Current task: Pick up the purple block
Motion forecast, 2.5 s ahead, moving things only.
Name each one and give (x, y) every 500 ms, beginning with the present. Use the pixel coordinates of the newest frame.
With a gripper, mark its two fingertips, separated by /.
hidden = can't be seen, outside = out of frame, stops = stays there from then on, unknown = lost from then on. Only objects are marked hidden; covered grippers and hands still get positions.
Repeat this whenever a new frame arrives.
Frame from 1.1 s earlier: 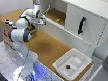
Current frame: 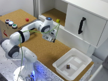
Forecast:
gripper: (53, 40)/(47, 38) (57, 47)/(52, 43) (59, 51)/(55, 47) (62, 56)/(59, 52) (65, 61)/(62, 56) (66, 64)/(64, 59)

